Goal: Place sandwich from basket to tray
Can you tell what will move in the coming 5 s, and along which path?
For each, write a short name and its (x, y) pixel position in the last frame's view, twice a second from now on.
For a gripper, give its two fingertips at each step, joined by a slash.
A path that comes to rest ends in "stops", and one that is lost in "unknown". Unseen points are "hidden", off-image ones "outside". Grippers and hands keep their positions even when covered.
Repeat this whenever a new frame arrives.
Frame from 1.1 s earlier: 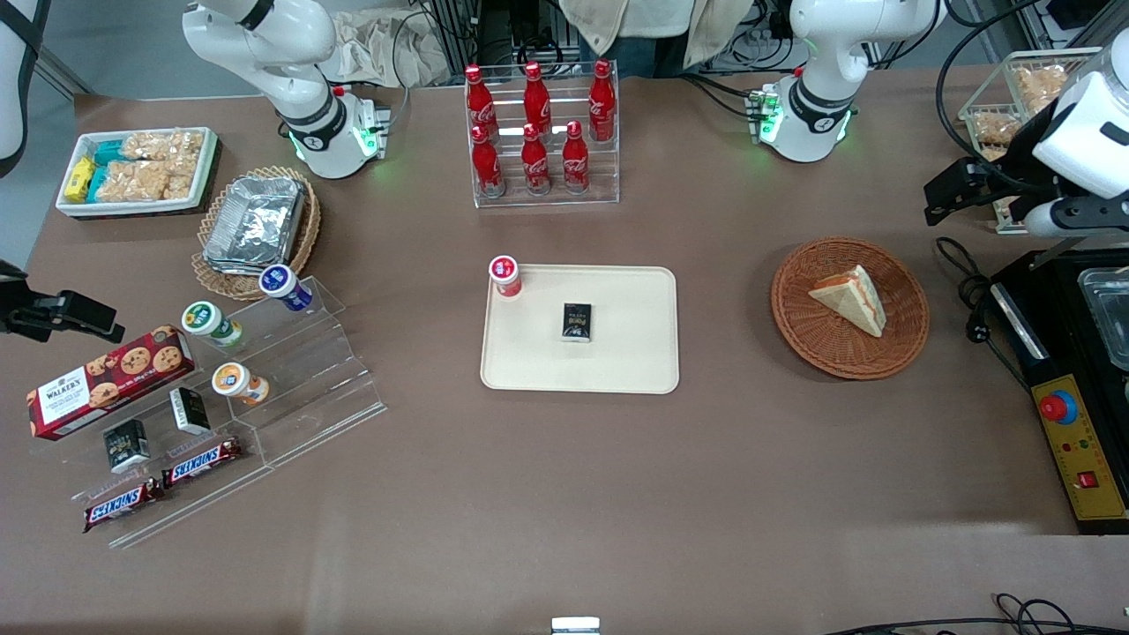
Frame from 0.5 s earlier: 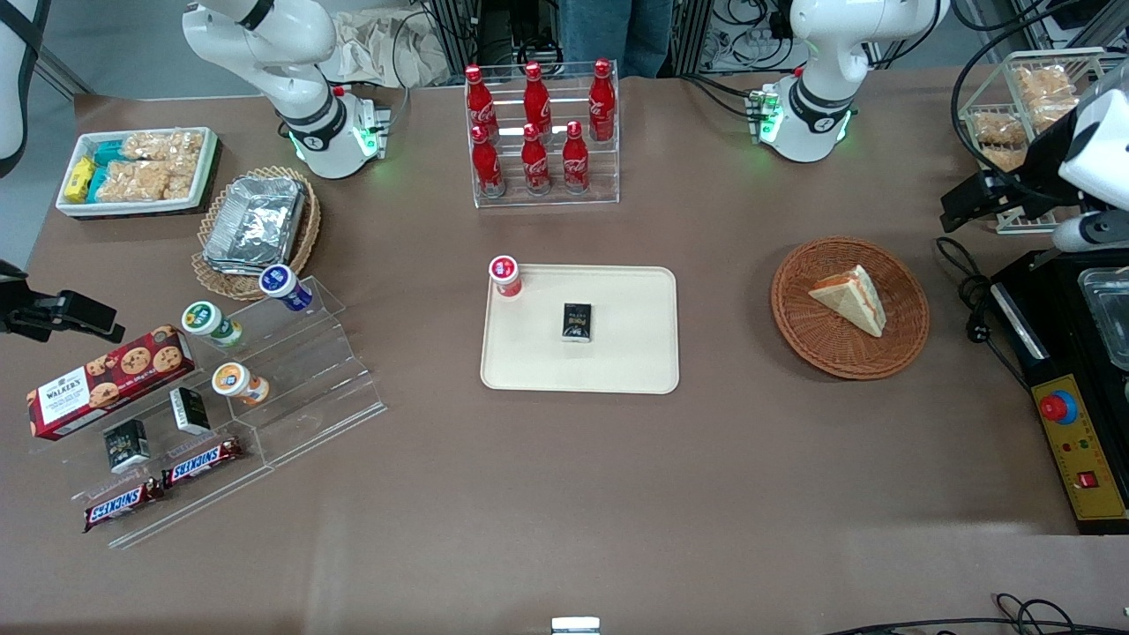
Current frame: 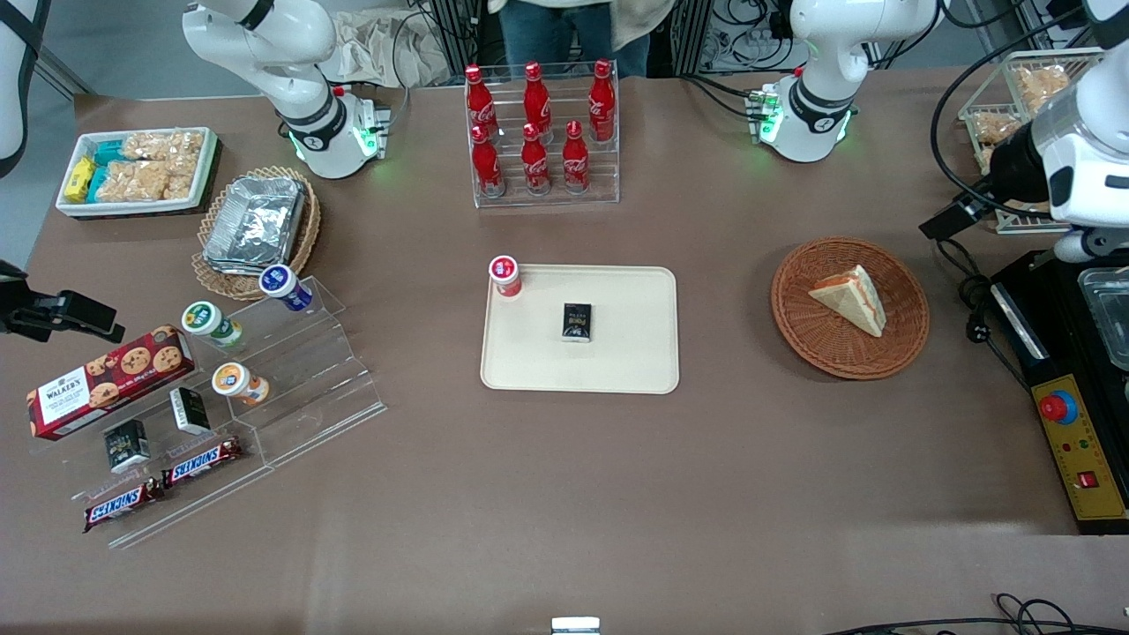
triangular sandwich: (852, 298) (852, 298) (852, 298) (852, 298) (852, 298) (860, 291) (875, 279) (783, 286) (692, 293) (670, 304) (661, 316)
gripper: (929, 233)/(980, 193) (922, 222)/(960, 178) (884, 266)/(915, 226) (850, 299)/(873, 262) (840, 306)/(862, 270) (842, 304)/(853, 285) (864, 268)/(875, 258) (757, 240)/(769, 238) (684, 264)/(695, 266) (657, 290)/(667, 291) (651, 297)/(673, 298)

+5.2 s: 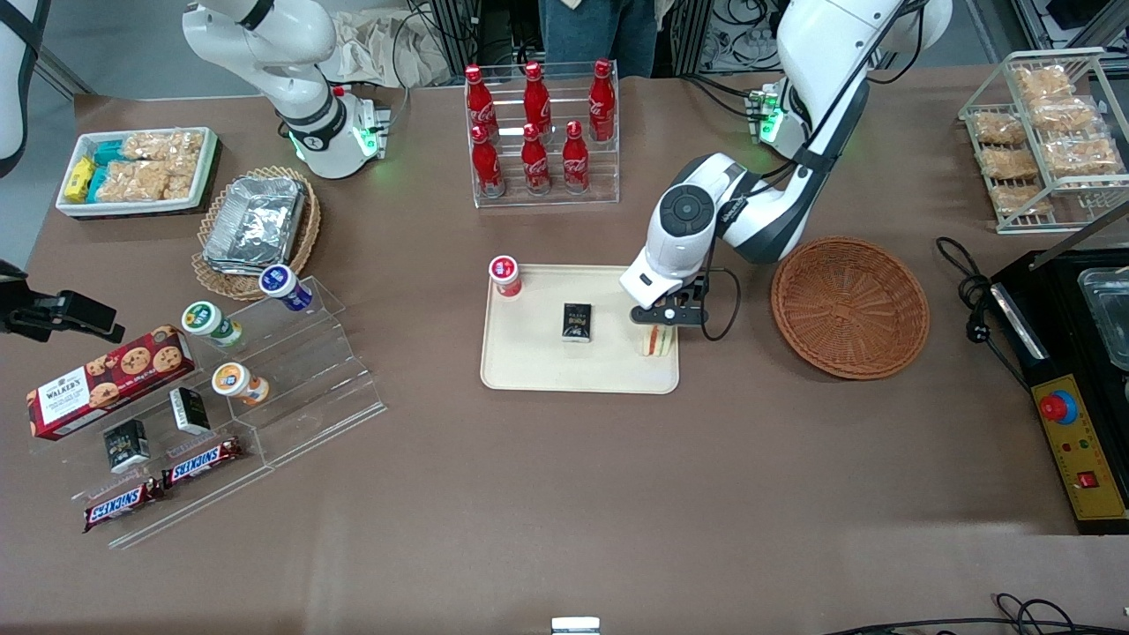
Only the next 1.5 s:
gripper: (647, 300)/(678, 301) (674, 309)/(731, 305) (780, 279)/(850, 270) unknown

